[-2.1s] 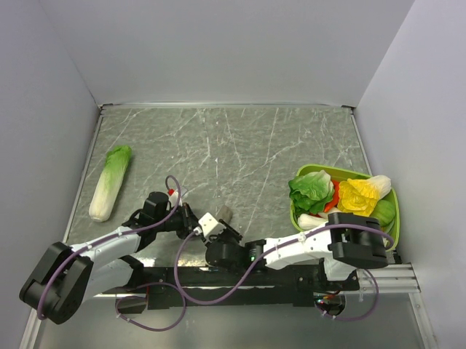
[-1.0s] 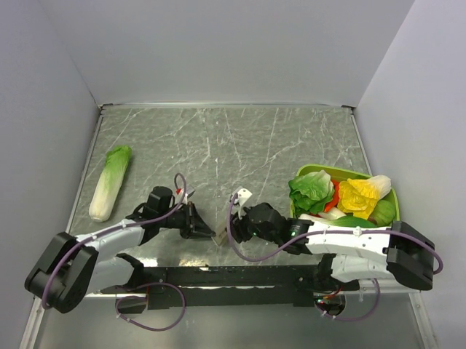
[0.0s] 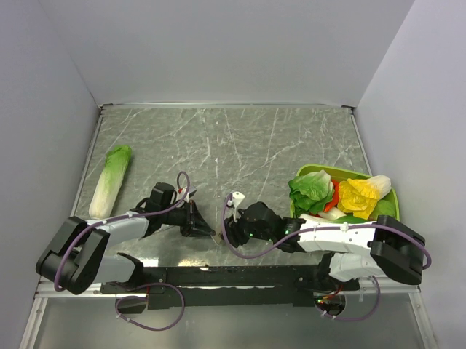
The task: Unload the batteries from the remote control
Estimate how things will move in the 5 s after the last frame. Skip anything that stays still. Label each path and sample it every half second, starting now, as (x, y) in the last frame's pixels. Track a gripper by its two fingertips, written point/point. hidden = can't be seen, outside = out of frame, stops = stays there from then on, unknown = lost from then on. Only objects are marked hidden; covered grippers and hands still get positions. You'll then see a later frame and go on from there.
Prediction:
grey remote control: (226, 228) (226, 228) (226, 228) (224, 227) (224, 225) (223, 223) (222, 222) (221, 221) (220, 219) (213, 213) (208, 214)
thin clear-handled screwdriver: (212, 235) (212, 235) (212, 235) (211, 234) hidden hidden hidden hidden (212, 232) (209, 228) (208, 226)
small black battery: hidden hidden hidden hidden hidden hidden hidden hidden (219, 221) (214, 216) (208, 217)
small black battery: hidden hidden hidden hidden hidden hidden hidden hidden (221, 222) (215, 217) (211, 216)
robot's left gripper: (214, 233)/(214, 233) (214, 233)/(214, 233) (213, 233)/(213, 233) (213, 232)/(213, 232) (213, 231)/(213, 230) (213, 230)/(213, 230) (213, 230)/(213, 229) (213, 229)/(213, 229) (212, 230)/(212, 230) (209, 226)/(209, 226) (202, 228)/(208, 224)
robot's right gripper: (221, 236)/(227, 229) (219, 235)/(226, 228) (218, 234)/(224, 227) (218, 232)/(224, 225) (219, 229)/(226, 223) (219, 228)/(226, 222) (220, 227)/(226, 221) (223, 225)/(230, 219) (242, 220)/(250, 216) stops

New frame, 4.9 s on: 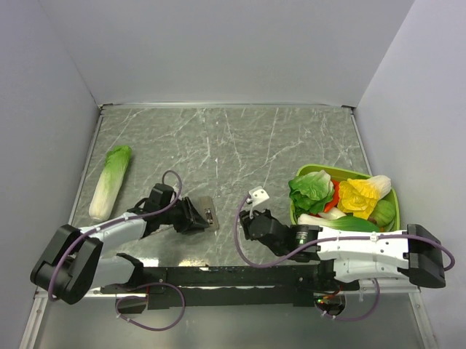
thin clear-handled screwdriver: (208, 226) hidden hidden hidden hidden hidden hidden (193, 219) (196, 222) (198, 221) (199, 218)
robot's left gripper: (203, 228)/(208, 224) (182, 218)/(189, 209) (156, 229)/(160, 218) (157, 231)/(160, 219) (158, 233)/(159, 227) (162, 229)/(162, 229) (179, 217)/(179, 217) (195, 220)/(195, 220) (197, 221)/(197, 221) (199, 220)/(199, 220) (200, 217)/(200, 217)
robot's right gripper: (241, 220)/(250, 215) (246, 220)/(256, 215) (246, 222)/(256, 217) (246, 223)/(256, 217) (246, 223)/(255, 218) (239, 223)/(249, 216) (220, 236)/(226, 219) (205, 241)/(207, 226) (196, 234)/(199, 223) (199, 230)/(202, 221) (200, 227)/(203, 220)

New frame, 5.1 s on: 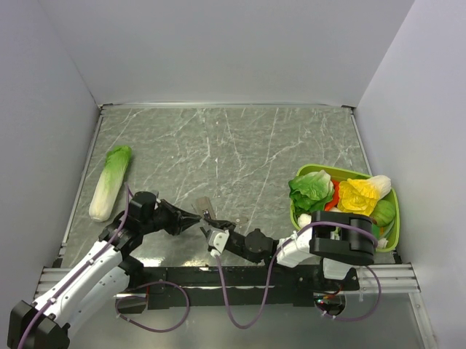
thin clear-handled screwdriver: (199, 218) (200, 217) (206, 213) (226, 214) (228, 219) (227, 220) (225, 214) (221, 208) (213, 210) (210, 212) (209, 214)
robot's left gripper: (200, 217)/(200, 217) (200, 217)/(200, 217) (195, 225)/(201, 208) (173, 209)/(184, 198) (187, 203)/(195, 198) (198, 206)/(203, 203) (201, 206)/(206, 204) (194, 208)/(199, 205) (195, 215)/(198, 213) stops
robot's right gripper: (200, 227)/(203, 219) (202, 221)/(203, 219) (210, 218)/(211, 216) (229, 217)/(230, 214) (229, 221)/(229, 218) (229, 223)/(229, 221) (225, 213)/(225, 211) (220, 208)/(220, 206) (210, 213)/(211, 210) (210, 215)/(211, 213) (209, 217)/(209, 214)

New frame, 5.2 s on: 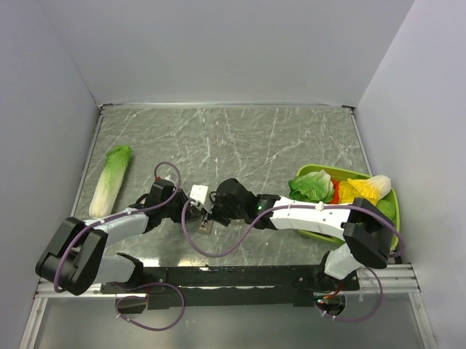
thin clear-handled screwdriver: (209, 214) (213, 217) (215, 219) (217, 220) (219, 221) (220, 223) (222, 224) stops
robot's left gripper: (197, 214)/(200, 212) (197, 214)/(200, 213) (197, 214)/(200, 213) (198, 214)/(200, 212) (198, 213)/(201, 211) (199, 212)/(202, 210) (200, 212)/(202, 210) (200, 212)/(203, 210) (200, 214)/(205, 210) (200, 214)/(207, 209) (204, 210)/(208, 207)
robot's right gripper: (207, 217)/(208, 215) (208, 218)/(209, 216) (210, 220)/(210, 218) (212, 222)/(213, 219) (214, 223)/(215, 221) (217, 224)/(218, 222) (220, 226)/(221, 224) stops

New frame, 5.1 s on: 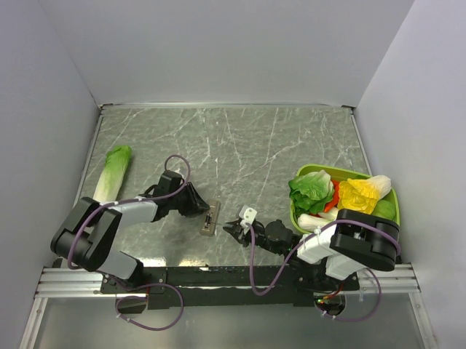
thin clear-handled screwdriver: (224, 225) (225, 225) (227, 226) (228, 226) (228, 227) (228, 229) (228, 230) (228, 230) (227, 228) (230, 221) (244, 217)
small black battery: (208, 220) (209, 219) (210, 219) (210, 219) (210, 219) (210, 218) (210, 216) (202, 214) (184, 212) (184, 212) hidden
robot's left gripper: (204, 210)/(208, 207) (206, 209)/(209, 207) (208, 208)/(211, 207) (209, 208)/(211, 207) (209, 209)/(211, 207) (209, 208)/(212, 207) (209, 208)/(212, 207) (210, 208)/(212, 206) (203, 205)/(208, 202) (193, 208)/(200, 205) (203, 224)/(208, 222)
robot's right gripper: (223, 227)/(224, 225) (225, 227)/(226, 226) (226, 228)/(228, 227) (228, 229)/(229, 227) (228, 230)/(229, 228) (229, 232)/(230, 231) (229, 233)/(230, 232) (232, 239)/(233, 237) (231, 236)/(233, 234) (237, 227)/(238, 226) (255, 223)/(257, 222)

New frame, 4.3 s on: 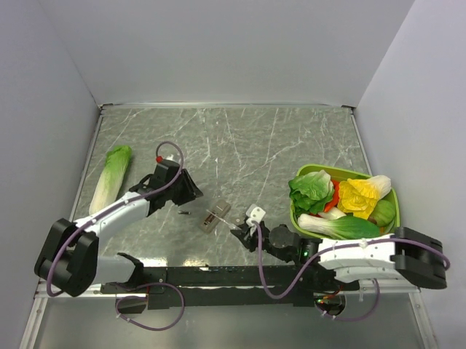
thin clear-handled screwdriver: (226, 222) (239, 218) (253, 215) (251, 241) (240, 252) (239, 236) (240, 226) (236, 221) (231, 218) (227, 217) hidden
small black battery: (211, 220) (216, 222) (220, 224) (221, 224) (222, 222) (221, 219) (212, 215) (213, 214) (213, 214) (213, 214) hidden
robot's left gripper: (195, 197)/(201, 194) (198, 219)/(203, 217) (215, 232)/(220, 230) (215, 201)/(223, 199) (216, 205)/(222, 204) (204, 216)/(211, 214) (206, 223)/(212, 222) (200, 210)/(207, 208) (198, 208)/(204, 206) (202, 210)/(207, 208) (205, 209)/(209, 207)
robot's right gripper: (231, 230)/(233, 228) (252, 226)/(254, 224) (259, 223)/(261, 222) (250, 239)/(251, 237) (248, 260)/(249, 258) (246, 245)/(248, 244) (242, 232)/(244, 230) (246, 227)/(247, 225) (238, 219)/(238, 217) (241, 216)/(241, 214) (239, 215)/(239, 212)

